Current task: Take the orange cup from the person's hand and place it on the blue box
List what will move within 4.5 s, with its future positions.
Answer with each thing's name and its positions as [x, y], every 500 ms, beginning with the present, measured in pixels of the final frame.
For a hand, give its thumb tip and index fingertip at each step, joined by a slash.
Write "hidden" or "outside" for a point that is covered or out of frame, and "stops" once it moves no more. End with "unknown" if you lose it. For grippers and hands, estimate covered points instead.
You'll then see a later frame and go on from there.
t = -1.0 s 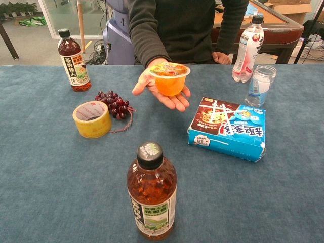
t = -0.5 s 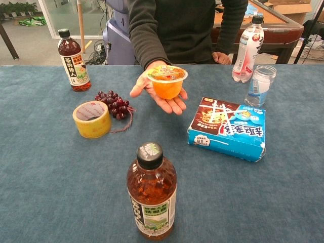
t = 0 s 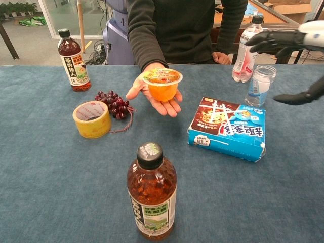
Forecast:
orange jelly cup: [163, 85] [160, 83] [162, 82] [162, 80] [178, 68] [232, 77] [247, 93] [241, 100] [238, 101] [238, 101]
robot hand: [274, 98]/[246, 44] [204, 90]/[182, 46] [172, 89]/[154, 51] [158, 90]/[145, 65] [174, 77]/[161, 52] [228, 87]/[214, 62] [243, 102]/[229, 78] [249, 103]/[231, 72] [263, 94]/[243, 54] outside
human hand on the left: [128, 97]/[164, 114] [125, 95]/[160, 112] [127, 95]/[163, 111] [127, 94]/[164, 109] [126, 92]/[164, 104] [124, 93]/[161, 104] [124, 93]/[159, 104] stops

